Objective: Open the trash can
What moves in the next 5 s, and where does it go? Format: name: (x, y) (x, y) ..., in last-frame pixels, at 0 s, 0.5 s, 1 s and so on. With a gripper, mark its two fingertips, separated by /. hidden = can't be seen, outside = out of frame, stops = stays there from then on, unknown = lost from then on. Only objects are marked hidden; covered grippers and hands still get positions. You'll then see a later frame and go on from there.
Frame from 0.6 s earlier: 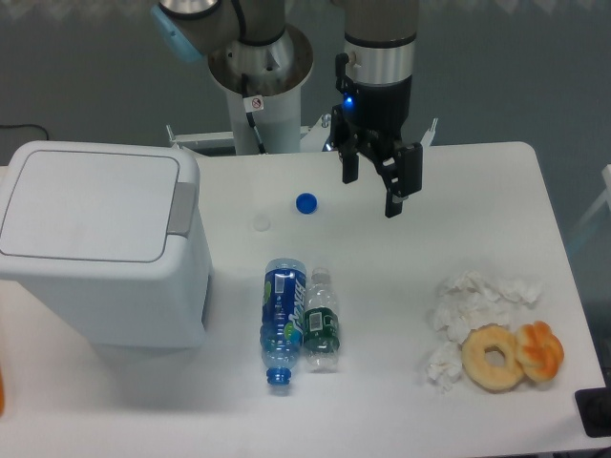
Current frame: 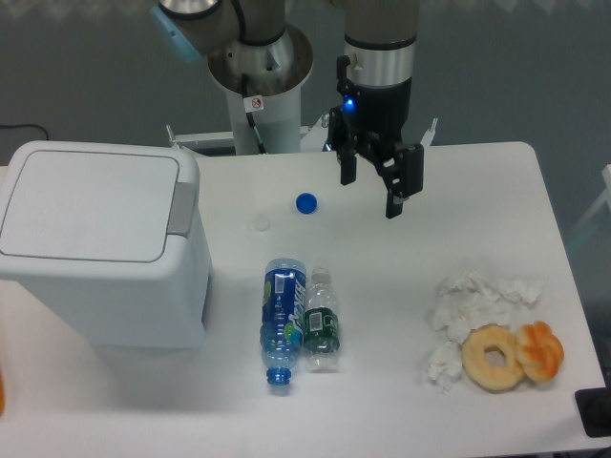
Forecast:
gripper: (390, 214)/(349, 183) (387, 216)/(340, 187) (369, 225)/(317, 197) (342, 236)/(286, 208) (302, 240)/(238, 212) (270, 241)/(200, 216) (265, 240)/(197, 216) (262, 240)/(195, 216) (254, 242)/(188, 217) stops

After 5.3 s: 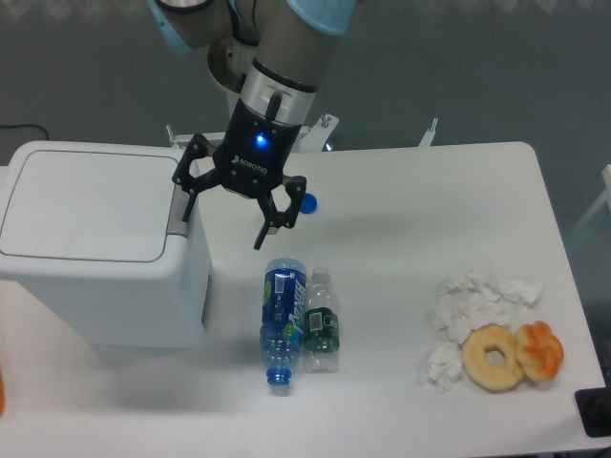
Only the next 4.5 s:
white trash can lid: (90, 205) (90, 205) (90, 205) (90, 205) (90, 205) (90, 205) (90, 205) (51, 180) (17, 162) (14, 172)

